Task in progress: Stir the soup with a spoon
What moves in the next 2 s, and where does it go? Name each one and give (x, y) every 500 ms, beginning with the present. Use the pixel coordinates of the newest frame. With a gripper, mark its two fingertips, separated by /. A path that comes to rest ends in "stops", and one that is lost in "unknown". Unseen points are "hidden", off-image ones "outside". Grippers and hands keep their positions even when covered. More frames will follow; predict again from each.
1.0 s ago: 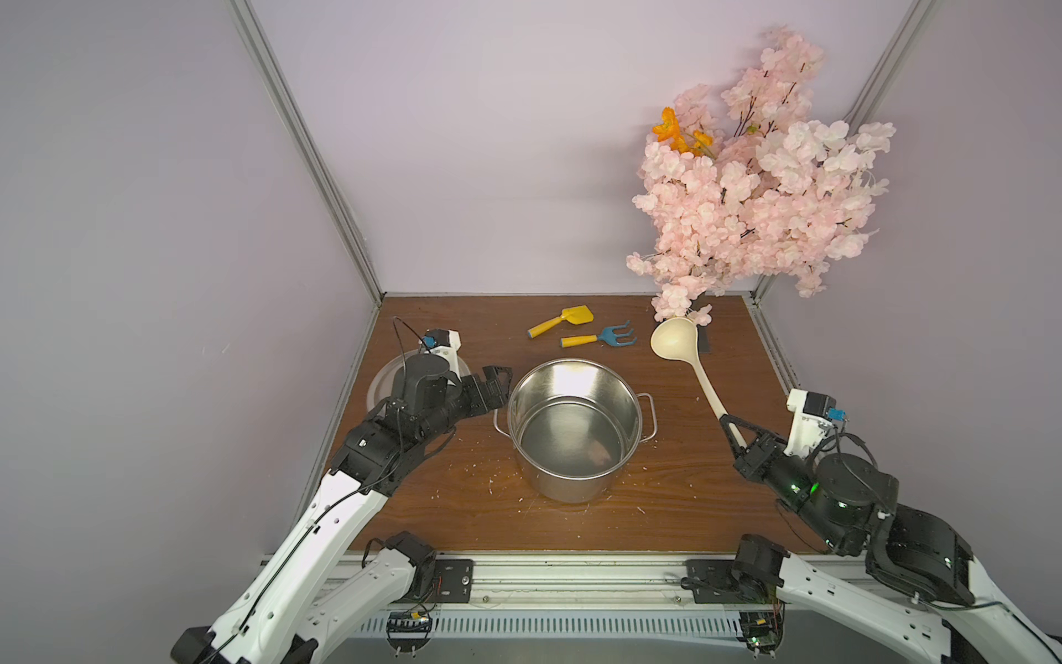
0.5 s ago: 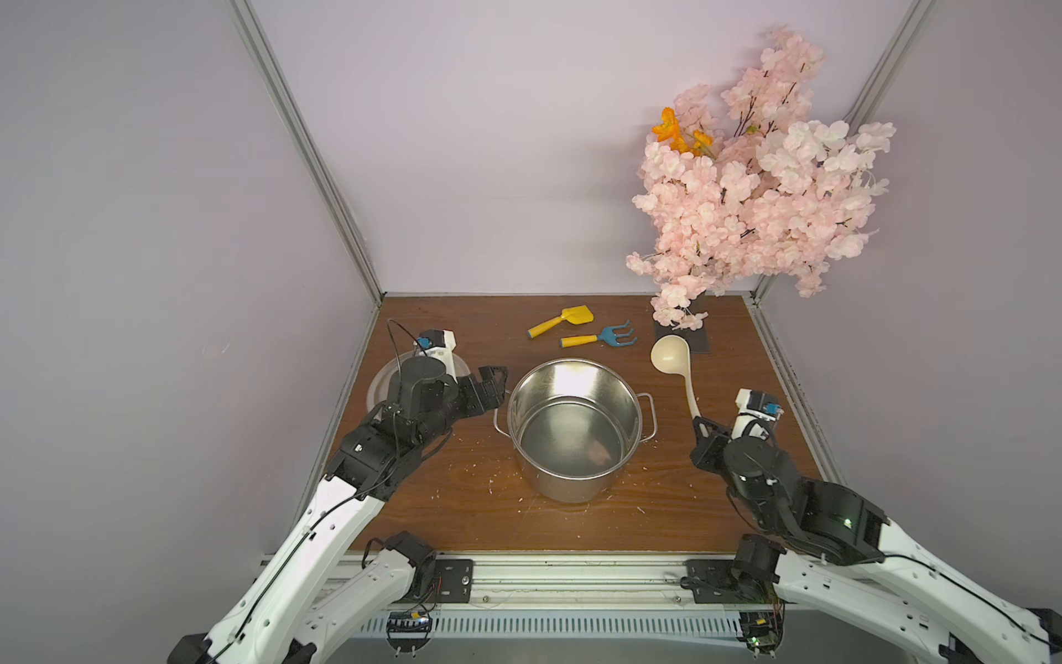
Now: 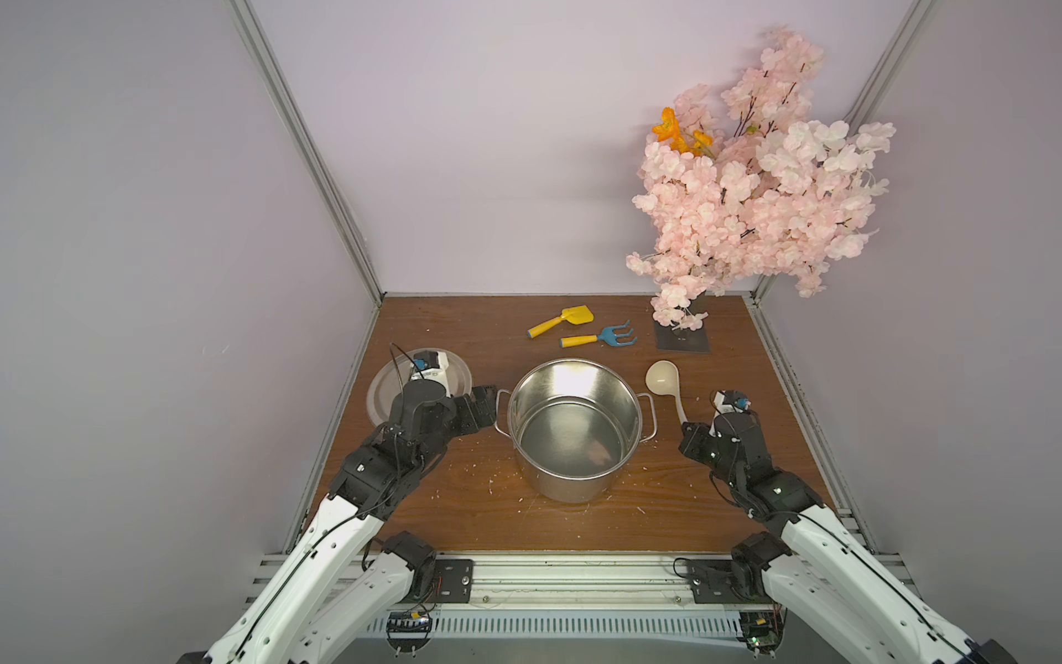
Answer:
left gripper: (494, 388)/(494, 415) (478, 403)/(483, 433) (465, 402)/(474, 432) (456, 397)/(464, 423) (452, 390)/(459, 413)
right gripper: (680, 427)/(690, 423) (670, 455)/(682, 450) (667, 439)/(682, 431) (683, 424)/(697, 409) (696, 407)/(708, 386)

